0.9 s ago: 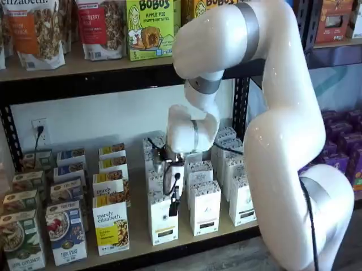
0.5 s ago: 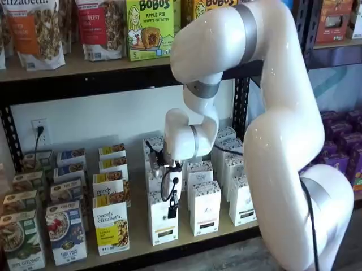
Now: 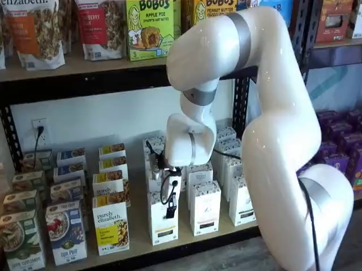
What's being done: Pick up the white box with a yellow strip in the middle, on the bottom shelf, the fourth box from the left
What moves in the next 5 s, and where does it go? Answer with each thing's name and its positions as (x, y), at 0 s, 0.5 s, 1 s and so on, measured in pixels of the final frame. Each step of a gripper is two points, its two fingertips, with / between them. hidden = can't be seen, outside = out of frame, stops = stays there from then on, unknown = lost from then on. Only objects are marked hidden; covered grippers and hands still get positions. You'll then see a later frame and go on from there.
gripper: (170, 216)/(165, 196) (168, 216)/(163, 196) (166, 211)/(161, 191) (164, 208)/(160, 189) (165, 207)/(161, 189) (167, 208)/(163, 191) (168, 209)/(164, 192) (168, 208)/(164, 195) stops

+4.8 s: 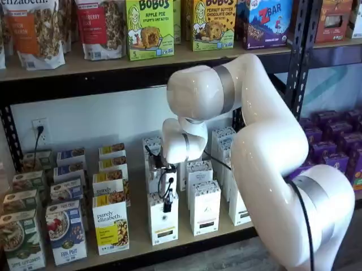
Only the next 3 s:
white box with yellow strip: (163, 218) (165, 221) (166, 223) (167, 226) (172, 232) (176, 232) (180, 224)
gripper: (167, 209)/(164, 197) (167, 209)/(164, 197) (169, 211)/(166, 199) (171, 215)/(168, 203) (176, 220)/(172, 206) (181, 220)/(176, 205) (185, 210)/(180, 195)

